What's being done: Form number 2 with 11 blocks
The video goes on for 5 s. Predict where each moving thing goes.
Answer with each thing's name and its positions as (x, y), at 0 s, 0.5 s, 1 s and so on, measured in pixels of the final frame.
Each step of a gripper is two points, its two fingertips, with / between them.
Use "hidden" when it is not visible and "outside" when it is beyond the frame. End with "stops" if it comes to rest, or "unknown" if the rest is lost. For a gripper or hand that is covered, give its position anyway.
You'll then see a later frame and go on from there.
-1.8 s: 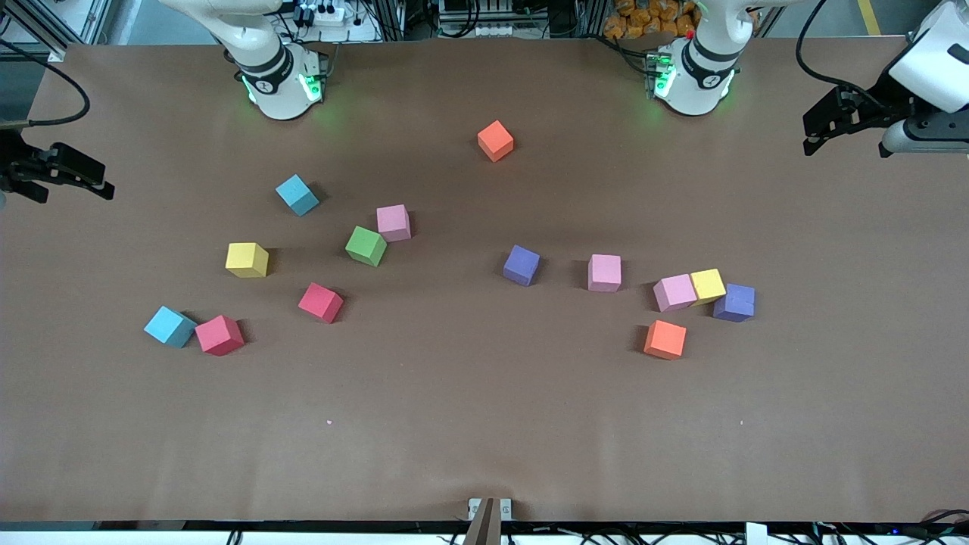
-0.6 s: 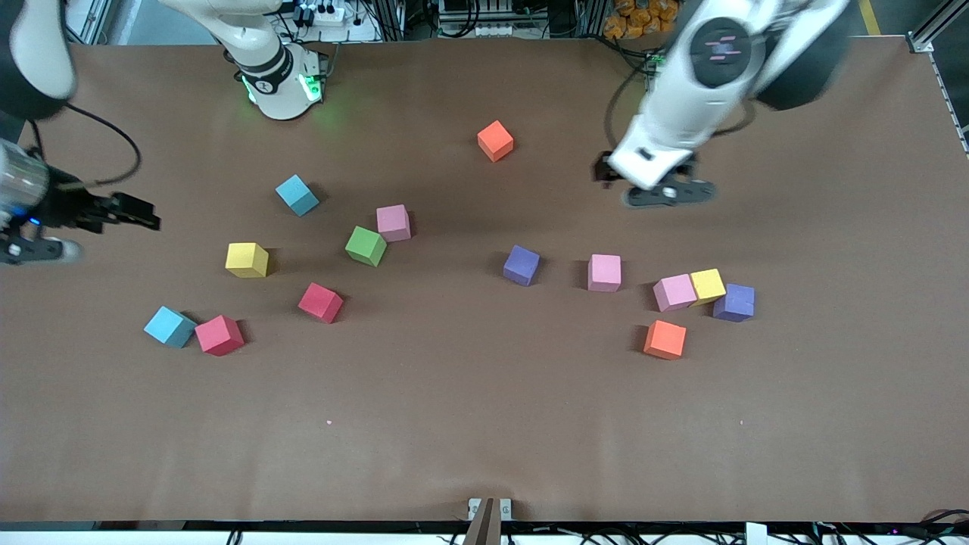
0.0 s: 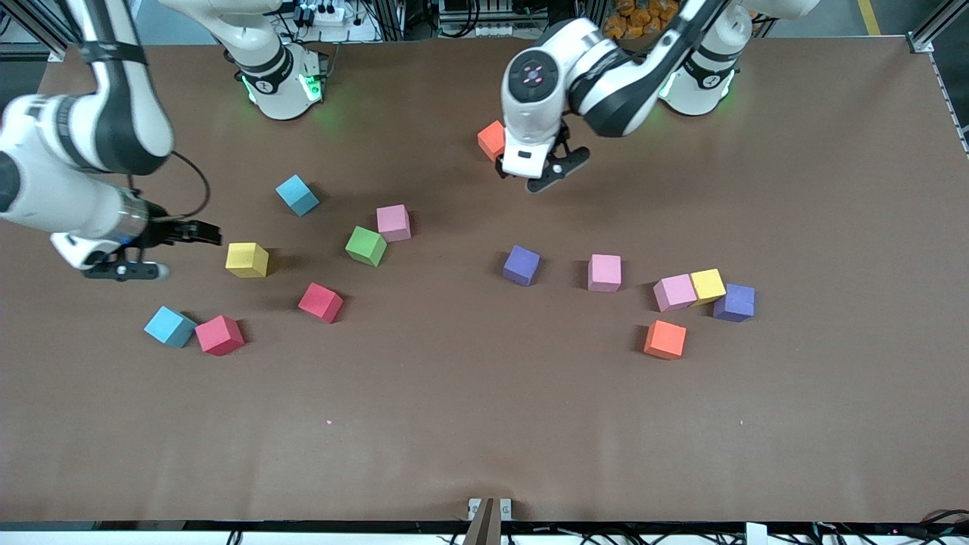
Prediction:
orange cube: (495, 141) (495, 141) (495, 141) (495, 142) (494, 148) (492, 155) (491, 160) hidden hidden hidden hidden
green cube: (365, 245) (365, 245) (365, 245) (366, 245) (366, 246) (366, 247) (359, 249) (334, 250) (309, 251) (296, 254) (285, 257)
robot's left gripper: (514, 173)/(549, 150) (493, 171)/(518, 142) (495, 160)/(520, 134) (488, 155)/(514, 131) (484, 152)/(510, 129) (480, 146)/(499, 137) (480, 160)/(500, 157) (485, 155)/(506, 155) (485, 163)/(505, 165) (481, 164)/(501, 166) (477, 167)/(497, 169)
robot's right gripper: (175, 240)/(219, 241) (260, 248)/(301, 254) (296, 253)/(333, 265) (334, 248)/(369, 262) (345, 241)/(379, 253) (346, 237)/(380, 250) (356, 244)/(376, 252) (319, 246)/(338, 254) (297, 243)/(317, 249) (287, 248)/(309, 248) (276, 252)/(298, 250)

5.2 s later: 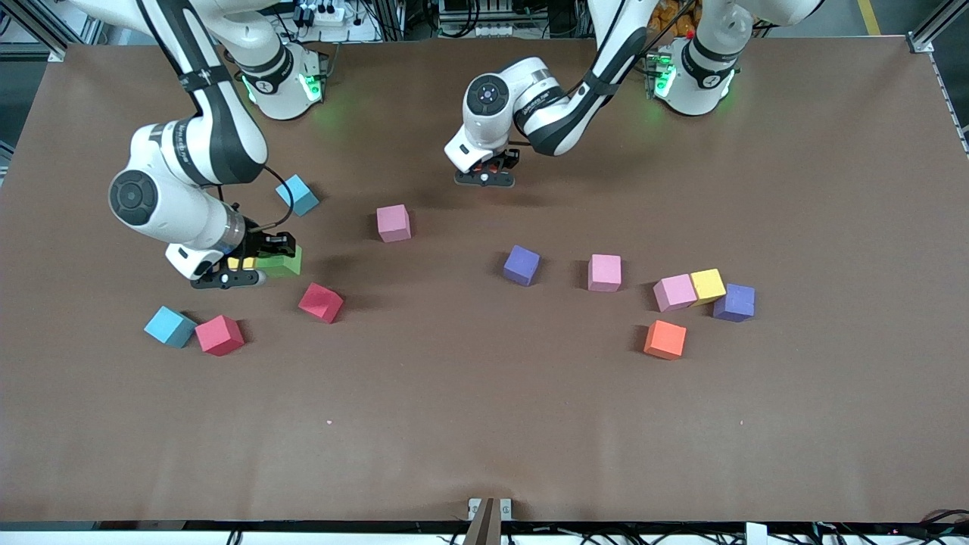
green cube: (280, 259) (288, 248) (327, 224) (369, 200) (411, 177) (443, 160) (449, 162) (455, 164) stops
purple cube: (521, 265) (521, 265) (521, 265) (521, 265) (521, 265) (521, 265) hidden hidden hidden (547, 239) (530, 213)
robot's left gripper: (476, 168)/(496, 169) (471, 165)/(508, 166) (501, 207)/(541, 202) (511, 247)/(553, 252) (509, 265)/(548, 278) (498, 264)/(535, 278) (499, 266)/(536, 280) (511, 266)/(533, 274) (525, 265)/(550, 262) (539, 245)/(558, 230) (531, 222)/(539, 200)
robot's right gripper: (270, 255)/(292, 253) (275, 248)/(297, 244) (312, 226)/(332, 213) (390, 183)/(403, 164) (427, 163)/(433, 144) (437, 171)/(439, 152) (445, 176)/(446, 157) (451, 173)/(451, 155) (454, 177)/(455, 159) (455, 182)/(456, 154) (449, 177)/(452, 144)

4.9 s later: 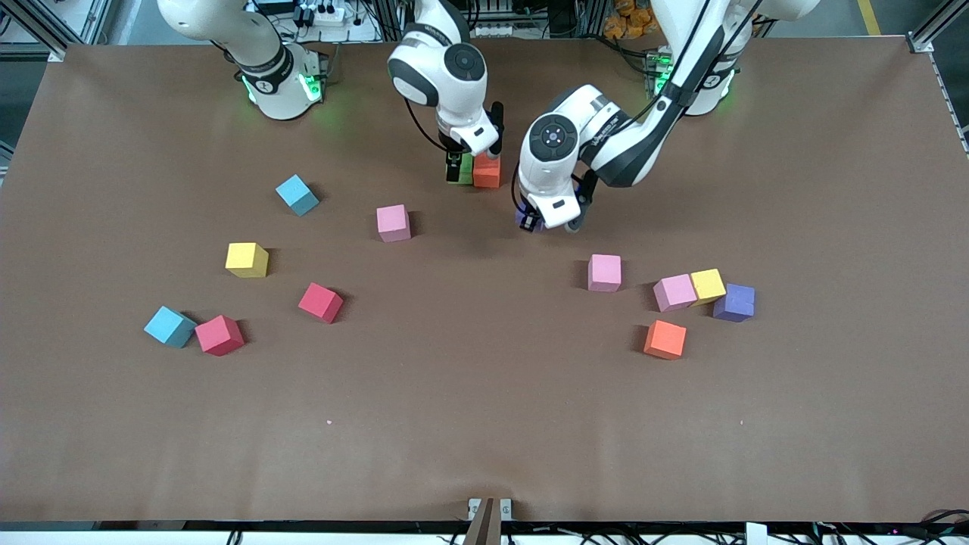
purple cube: (530, 213) (534, 206) (526, 193) (523, 185) (520, 179) (518, 174) stops
pink cube: (394, 223) (394, 223) (394, 223) (394, 223) (394, 223) (396, 222) (399, 221) (407, 219) (413, 217) (418, 215) (427, 213)
robot's left gripper: (530, 224)/(538, 202) (536, 220)/(539, 197) (525, 207)/(526, 185) (524, 198)/(524, 177) (519, 189)/(519, 167) (518, 185)/(519, 164) (517, 185)/(518, 164) (513, 186)/(514, 165) (513, 185)/(514, 164) (513, 186)/(513, 165) (509, 193)/(511, 160)
robot's right gripper: (451, 178)/(453, 145) (407, 192)/(424, 159) (378, 198)/(416, 188) (372, 217)/(411, 216) (375, 229)/(412, 229) (380, 227)/(414, 225) (386, 222)/(411, 221) (396, 219)/(421, 219) (400, 218)/(426, 218) (408, 214)/(433, 214) (413, 210)/(439, 211)

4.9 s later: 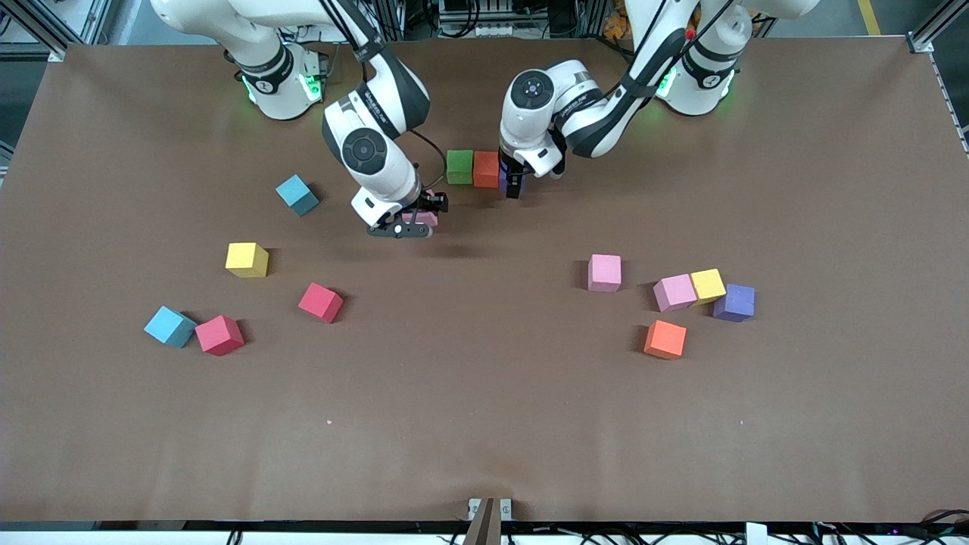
pink cube: (421, 213) (443, 210) (467, 205) (498, 198) (509, 195) stops
pink cube: (604, 272) (604, 272) (604, 272) (604, 272) (604, 272) hidden hidden hidden hidden hidden (528, 232)
robot's left gripper: (510, 193)/(512, 159) (515, 196)/(518, 162) (555, 233)/(569, 200) (591, 260)/(622, 234) (586, 271)/(625, 260) (583, 269)/(623, 264) (581, 267)/(621, 263) (589, 270)/(625, 269) (589, 271)/(611, 271) (554, 261)/(576, 261) (515, 237)/(537, 235)
robot's right gripper: (410, 212)/(436, 212) (433, 206)/(459, 209) (457, 203)/(482, 206) (487, 200)/(512, 202) (497, 196)/(522, 198) (497, 196)/(521, 198) (492, 197)/(528, 199) (490, 195)/(529, 199) (419, 240)/(460, 247) (321, 301)/(356, 318) (305, 305)/(339, 321)

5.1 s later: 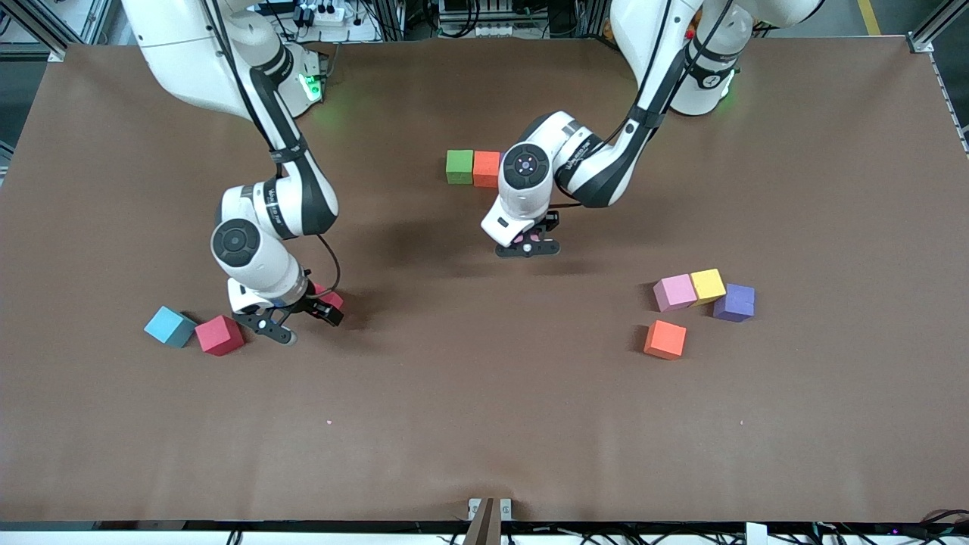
red cube: (319, 303) (320, 302) (322, 297) (320, 294) (319, 295) (318, 294) (316, 291) (347, 272) hidden hidden hidden
robot's left gripper: (512, 234)/(534, 232) (507, 230)/(529, 228) (505, 224)/(526, 222) (500, 215)/(522, 214) (495, 218)/(531, 215) (516, 244)/(557, 237) (598, 280)/(642, 289) (648, 288)/(682, 317) (663, 279)/(690, 312) (661, 270)/(684, 304) (661, 270)/(682, 305)
robot's right gripper: (298, 306)/(333, 322) (286, 297)/(322, 311) (298, 293)/(333, 307) (298, 294)/(333, 309) (297, 291)/(333, 303) (296, 288)/(329, 298) (307, 289)/(330, 294) (337, 269)/(361, 261) (408, 235)/(426, 218) (447, 228)/(454, 206) (477, 233)/(480, 212)

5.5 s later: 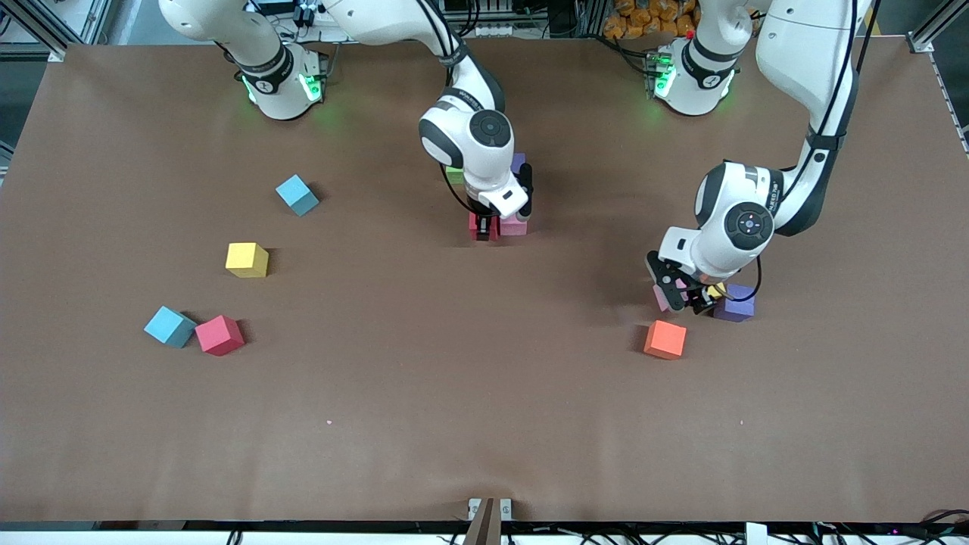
pink cube: (672, 292) (659, 303) (646, 313) (629, 319) (586, 293) (538, 264) (496, 238) (473, 223) (464, 219) (456, 216) (453, 215)
orange cube: (665, 339) (664, 346) (663, 353) stops
robot's left gripper: (671, 273)/(688, 305) (665, 295)/(678, 316) (660, 316)/(676, 336) (623, 306)/(645, 322) (579, 283)/(603, 292) (524, 257)/(549, 258) (482, 235)/(504, 226) (461, 224)/(472, 205) (456, 227)/(458, 205) (453, 225)/(451, 203) (447, 222)/(445, 201)
robot's right gripper: (482, 236)/(483, 215) (487, 233)/(487, 212) (488, 232)/(488, 204) (484, 233)/(484, 199) (434, 249)/(444, 210) (323, 298)/(353, 265) (277, 281)/(319, 268) (225, 270)/(267, 267) (207, 257)/(248, 255) (217, 255)/(255, 254) (218, 261)/(256, 258)

